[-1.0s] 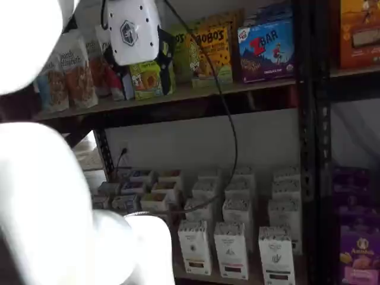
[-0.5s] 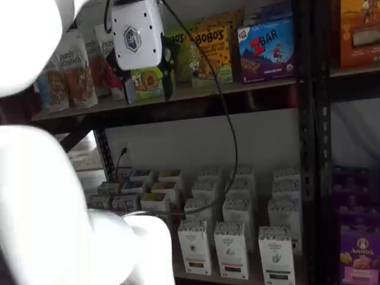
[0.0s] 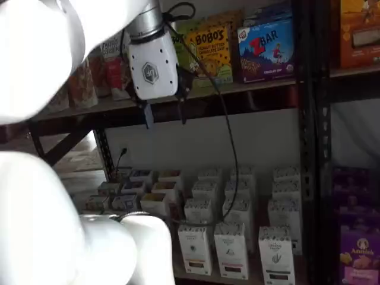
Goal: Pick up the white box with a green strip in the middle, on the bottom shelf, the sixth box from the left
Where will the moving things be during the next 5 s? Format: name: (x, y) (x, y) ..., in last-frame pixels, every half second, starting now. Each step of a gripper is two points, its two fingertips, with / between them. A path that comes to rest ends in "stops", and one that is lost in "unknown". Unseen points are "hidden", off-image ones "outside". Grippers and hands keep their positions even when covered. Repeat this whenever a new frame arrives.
gripper: (151, 121)/(183, 118) (161, 143)/(192, 140) (171, 160)/(200, 157) (179, 181)/(207, 180) (184, 202)/(211, 198) (191, 214)/(217, 211) (205, 227)/(230, 225) (221, 225)/(245, 224) (228, 220)/(252, 219) (236, 224)/(260, 222) (245, 227)/(269, 226)

